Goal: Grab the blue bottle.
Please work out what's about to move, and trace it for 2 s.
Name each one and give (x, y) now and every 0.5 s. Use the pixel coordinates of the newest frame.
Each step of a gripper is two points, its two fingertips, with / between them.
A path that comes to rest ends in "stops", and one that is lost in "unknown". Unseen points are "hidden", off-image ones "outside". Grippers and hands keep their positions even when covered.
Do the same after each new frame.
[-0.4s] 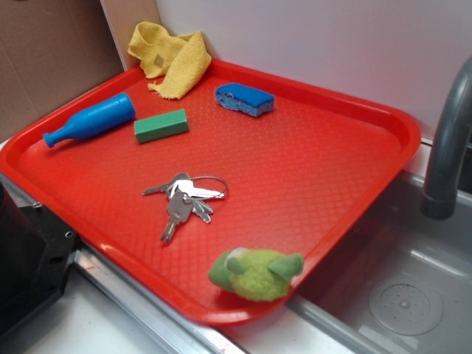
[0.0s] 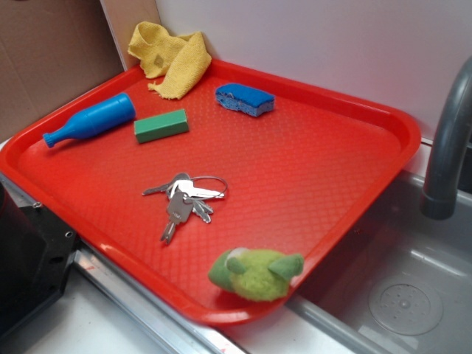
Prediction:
robot's right gripper: outside (51, 51)/(73, 71) (70, 83)/(87, 103) (100, 119)/(114, 139) (107, 122)/(119, 138)

